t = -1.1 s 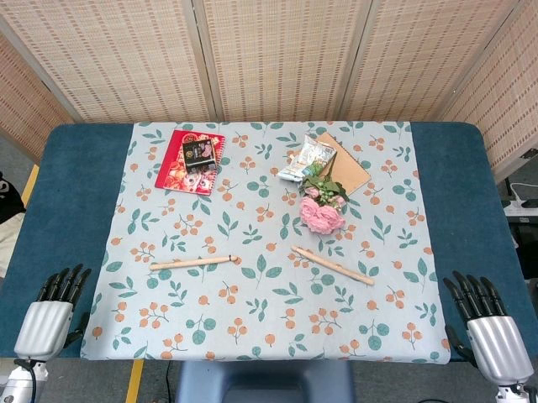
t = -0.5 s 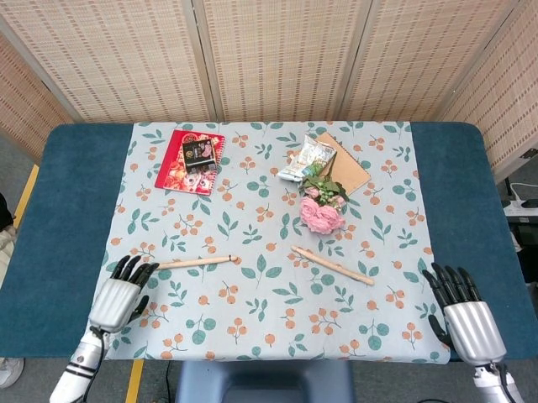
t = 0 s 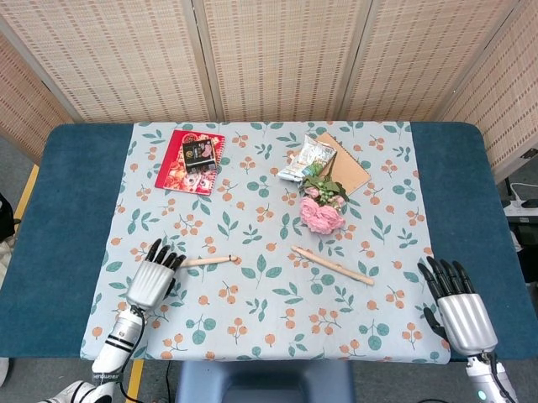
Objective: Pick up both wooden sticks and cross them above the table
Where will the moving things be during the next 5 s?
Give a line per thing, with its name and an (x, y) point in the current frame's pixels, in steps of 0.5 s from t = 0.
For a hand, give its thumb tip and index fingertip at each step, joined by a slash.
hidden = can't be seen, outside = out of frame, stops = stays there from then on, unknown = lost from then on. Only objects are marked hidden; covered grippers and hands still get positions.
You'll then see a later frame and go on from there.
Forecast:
wooden stick: (192, 263) (192, 263) (193, 260) (192, 256) (184, 257) (181, 255) (180, 255) (179, 254) (177, 249) (195, 244) (225, 256)
wooden stick: (334, 266) (334, 266) (334, 266) (334, 266) (334, 266) (334, 266) (334, 266) (333, 268) (328, 266) (294, 282) (271, 284)
left robot hand: (174, 280)/(185, 257) (176, 274)/(183, 256) (176, 269)/(182, 253) (174, 266)/(179, 250) (164, 267)/(169, 251) (161, 264)/(166, 249) (161, 264)/(166, 249) (159, 264)/(164, 249) (158, 259)/(162, 244) (174, 255)/(178, 240) (202, 266)/(207, 251)
right robot hand: (425, 308)/(419, 264) (427, 307)/(421, 263) (422, 306)/(415, 262) (400, 297)/(392, 257) (365, 277)/(361, 251) (354, 275)/(352, 260) (349, 274)/(347, 259) (346, 274)/(345, 259) (346, 277)/(343, 259) (319, 292)/(313, 274) (297, 293)/(292, 275)

